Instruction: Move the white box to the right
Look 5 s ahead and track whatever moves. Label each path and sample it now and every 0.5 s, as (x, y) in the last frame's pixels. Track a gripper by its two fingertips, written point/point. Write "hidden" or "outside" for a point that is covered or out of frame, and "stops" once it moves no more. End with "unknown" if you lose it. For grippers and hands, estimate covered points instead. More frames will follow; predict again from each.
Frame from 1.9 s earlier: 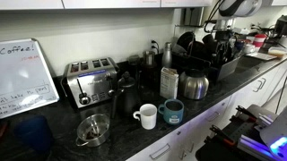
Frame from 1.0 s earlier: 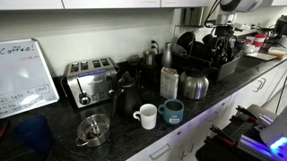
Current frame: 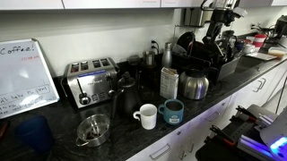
white carton box: (170, 83) (170, 83) (170, 83) (170, 83) (170, 83) (170, 83) (170, 83) (170, 83) (171, 83) (173, 73) (176, 62)
gripper: (211, 43)/(207, 44) (202, 44)/(200, 45) (201, 44)/(200, 46) (190, 46)/(189, 47) (176, 57)/(172, 60) (177, 63)/(172, 67) (177, 71)/(172, 77) (172, 76)/(167, 81) (171, 77)/(168, 79) (170, 76)/(170, 76) (173, 61)/(173, 61)

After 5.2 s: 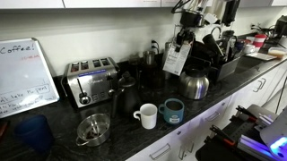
white carton box: (177, 58) (189, 37) (207, 17) (229, 12) (247, 15) (259, 23) (262, 35) (265, 47) (258, 51) (249, 56) (256, 59)
gripper: (177, 52)/(177, 52) (191, 31)/(190, 31) (210, 11)/(209, 11) (236, 2)/(235, 2) (249, 8)/(249, 8) (265, 17)/(264, 17) (275, 31)/(274, 31) (269, 42)/(268, 42) (253, 47)/(252, 47) (249, 52)/(248, 52) (258, 54)/(258, 54)

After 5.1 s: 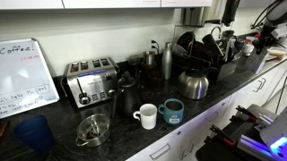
white carton box: (257, 59) (256, 60) (255, 61) (254, 63) (253, 64) (253, 64) (253, 64) (249, 65) (245, 67) stops
gripper: (259, 54)/(258, 54) (259, 55)/(258, 55) (257, 58)/(256, 58) (256, 58)/(255, 58) (255, 59)/(255, 59) (255, 59)/(255, 59) (255, 59)/(255, 59) (253, 61)/(252, 61) (246, 61)/(245, 61) (248, 63)/(242, 63) (253, 62)/(240, 63)

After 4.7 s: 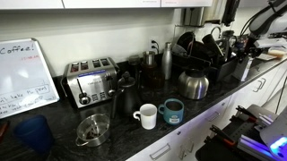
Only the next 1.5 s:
gripper: (249, 62)/(241, 63) (254, 61)/(240, 62) (254, 59)/(240, 60) (258, 55)/(244, 56)

